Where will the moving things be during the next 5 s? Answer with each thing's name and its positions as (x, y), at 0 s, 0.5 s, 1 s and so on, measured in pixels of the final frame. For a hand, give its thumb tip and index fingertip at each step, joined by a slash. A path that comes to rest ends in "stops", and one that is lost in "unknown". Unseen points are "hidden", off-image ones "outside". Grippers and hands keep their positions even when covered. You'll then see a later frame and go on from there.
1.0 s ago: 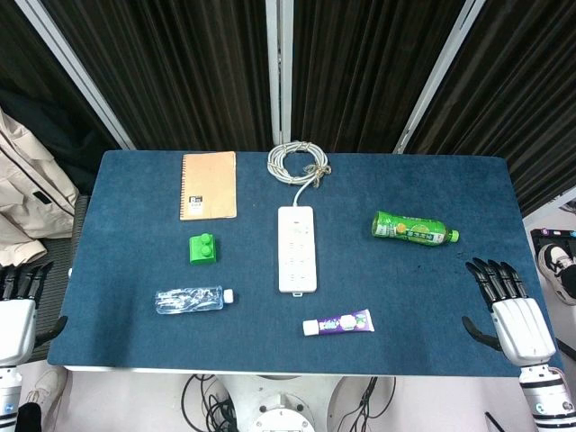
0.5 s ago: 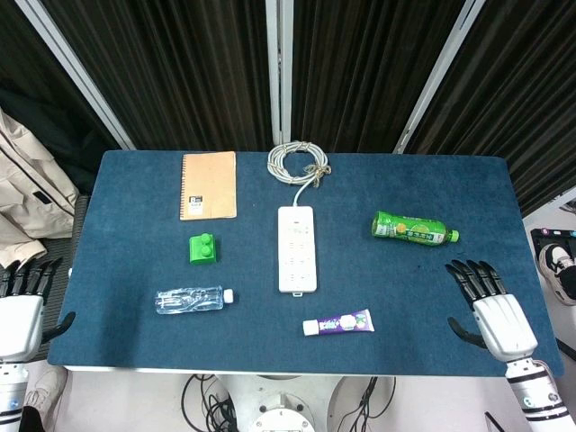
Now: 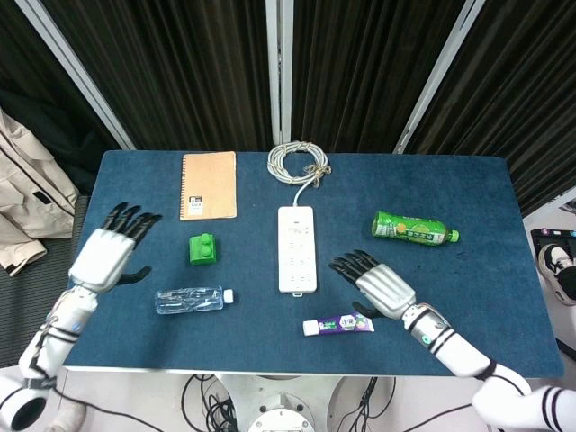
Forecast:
white charger plug: (296, 225) (296, 225) (296, 225) (296, 225) (296, 225) (294, 225) (291, 224) (288, 223) (286, 222) (285, 215) (266, 212)
left robot hand: (149, 268)/(161, 216) (238, 228)/(259, 187) (279, 235)/(301, 200) (292, 238)/(311, 215) (296, 235)/(311, 220) (295, 234)/(308, 220) (292, 232)/(304, 220) (290, 230)/(301, 220) (287, 229)/(298, 219) (287, 222)/(299, 210) (268, 220)/(280, 205)
right robot hand: (353, 303)/(328, 265) (312, 301)/(286, 266) (311, 301)/(286, 265) stops

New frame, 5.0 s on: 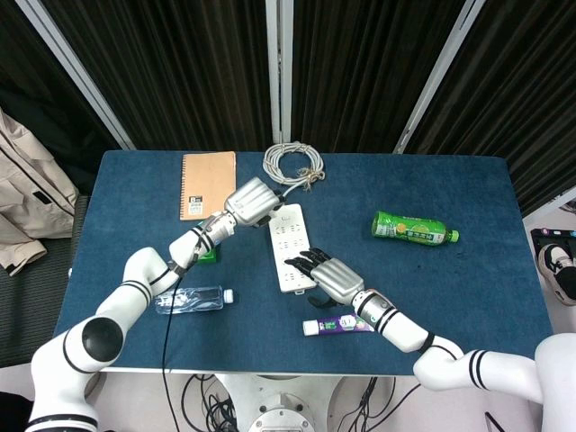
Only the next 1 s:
white charger plug: (266, 212) (238, 228) (228, 240)
left robot hand: (268, 220)/(280, 205) (231, 239)/(261, 199) (126, 243)/(123, 185)
right robot hand: (308, 298)/(284, 261) (329, 292)/(306, 247) (415, 278)/(406, 227)

